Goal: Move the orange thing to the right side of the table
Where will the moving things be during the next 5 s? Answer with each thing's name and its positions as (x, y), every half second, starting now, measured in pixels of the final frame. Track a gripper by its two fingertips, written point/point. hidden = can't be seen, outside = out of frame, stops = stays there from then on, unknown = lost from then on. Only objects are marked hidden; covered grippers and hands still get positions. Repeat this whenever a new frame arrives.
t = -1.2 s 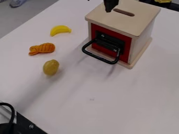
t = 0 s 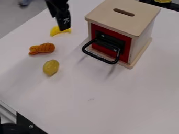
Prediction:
orange plush shrimp: (42, 49) (42, 49) (42, 49) (41, 47) (40, 44) (48, 25) (75, 25) (107, 57) (135, 92) (138, 99) (138, 100)
black gripper: (65, 30)/(54, 17) (58, 40)/(48, 28) (51, 51)/(41, 38) (47, 52)/(40, 43) (46, 48)/(42, 43) (54, 30)/(50, 25) (79, 33)/(75, 27) (110, 66)/(107, 57) (139, 100)/(137, 90) (141, 107)/(140, 96) (140, 110)/(137, 91)

